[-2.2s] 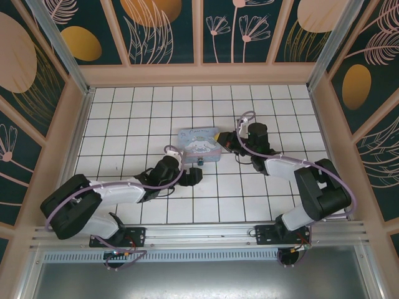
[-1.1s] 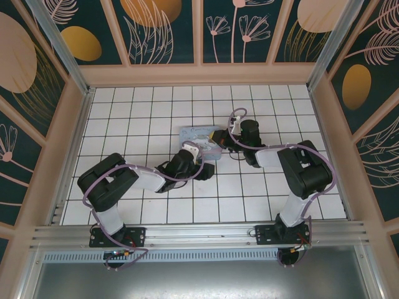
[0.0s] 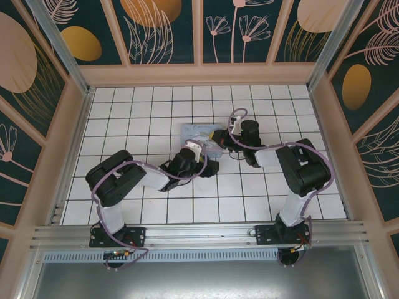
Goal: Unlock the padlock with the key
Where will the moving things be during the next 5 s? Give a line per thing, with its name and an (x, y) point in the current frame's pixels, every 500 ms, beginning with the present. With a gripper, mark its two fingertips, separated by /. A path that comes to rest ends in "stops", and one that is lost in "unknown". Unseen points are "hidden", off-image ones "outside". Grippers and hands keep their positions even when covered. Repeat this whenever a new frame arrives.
robot's left gripper: (203, 159)/(218, 163) (205, 158)/(219, 160) (207, 158)/(218, 157) (207, 158)/(216, 157) (208, 157)/(213, 155) (208, 156)/(214, 153) (209, 155)/(215, 152) (210, 155)/(214, 152) (211, 154)/(214, 152) (213, 153)/(214, 152) (212, 155)/(213, 155)

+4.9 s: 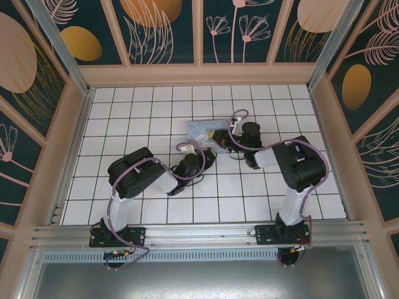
light blue cartoon tin box: (208, 137) (208, 142) (209, 146) (210, 147) (210, 146) (211, 146) (210, 146) (210, 144) (209, 140) stops
small blue padlock: hidden hidden (212, 163) (213, 163) (213, 162) (213, 163) (213, 163) (212, 160) (213, 156) (211, 153) (210, 151)
small silver key: hidden hidden (216, 167) (217, 167) (217, 166) (217, 166) (217, 166) (216, 165) (216, 160) (215, 157) (214, 156)
robot's left gripper: (213, 154)/(213, 153) (208, 159)/(209, 159) (210, 161)/(211, 161) (210, 162)/(211, 161) (211, 161)/(212, 160) (211, 162)/(212, 161) (211, 162)/(211, 161) (211, 161)/(212, 160) (211, 156)/(212, 155) (211, 153)/(211, 152) (208, 151)/(208, 150)
robot's right gripper: (210, 134)/(210, 134) (219, 141)/(219, 141) (225, 168)/(225, 168) (222, 170)/(222, 170) (221, 167)/(222, 168) (220, 165)/(220, 165) (220, 165)/(220, 165) (219, 164)/(219, 164) (220, 158)/(220, 158) (219, 155)/(219, 155) (216, 152)/(216, 152)

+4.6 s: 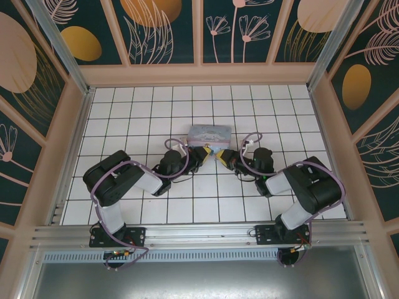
robot's right gripper: (217, 154)/(217, 154) (215, 152)/(215, 152) (215, 152)/(215, 152) (212, 148)/(212, 148) (211, 148)/(211, 148) (210, 147)/(211, 150) (212, 149)/(215, 160) (219, 159)/(227, 169) (215, 155)/(227, 155) (217, 159)/(228, 156) (215, 161)/(224, 158)

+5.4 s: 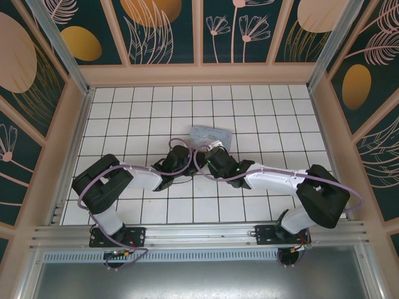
robot's left gripper: (208, 159)/(209, 158) (210, 157)/(211, 156) (209, 155)/(210, 154) (208, 154)/(209, 153) (208, 153)/(208, 152) (207, 151)/(207, 150) (208, 151)/(208, 150) (207, 155)/(208, 154) (207, 156)/(207, 155) stops
robot's right gripper: (215, 163)/(221, 159) (219, 162)/(228, 158) (217, 166)/(225, 162) (215, 163)/(223, 158) (215, 157)/(222, 154) (215, 155)/(215, 155) (216, 156)/(222, 153) (217, 154)/(225, 151) (214, 161)/(222, 157) (213, 163)/(221, 159) (212, 164)/(219, 160)

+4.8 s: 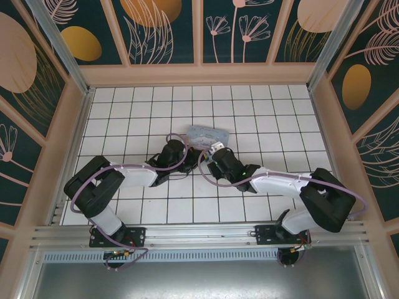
robot's left gripper: (205, 157)/(206, 157) (205, 157)/(205, 156) (203, 156)/(204, 155) (206, 156)/(207, 156) (208, 154)/(208, 154) (207, 154)/(208, 153) (206, 153)/(207, 152) (207, 155)/(207, 154) (207, 159)/(208, 159) (205, 162)/(206, 161) (201, 167)/(207, 163)
robot's right gripper: (212, 164)/(220, 159) (213, 163)/(219, 159) (212, 161)/(218, 157) (215, 160)/(222, 156) (213, 164)/(220, 160) (215, 159)/(222, 156) (214, 159)/(214, 159) (212, 162)/(212, 162) (212, 158)/(219, 158) (214, 162)/(221, 164) (210, 155)/(217, 157)

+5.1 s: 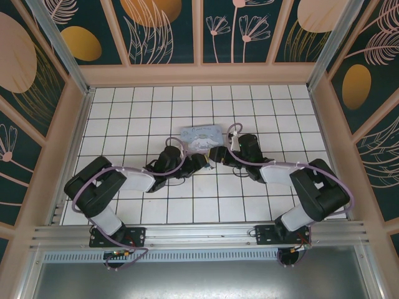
robot's left gripper: (200, 166)/(207, 161) (191, 155)/(205, 148) (178, 140)/(195, 133) (170, 142)/(186, 134) (171, 143)/(187, 135) (170, 140)/(187, 134) (169, 141)/(187, 135) (170, 141)/(187, 135) (170, 141)/(187, 135) (170, 142)/(189, 137) (166, 143)/(187, 140)
robot's right gripper: (209, 153)/(216, 155) (210, 145)/(218, 147) (211, 160)/(217, 160) (204, 162)/(211, 162) (205, 161)/(206, 161) (205, 160)/(208, 160) (207, 162)/(212, 162) (208, 161)/(214, 161) (207, 160)/(208, 160) stops

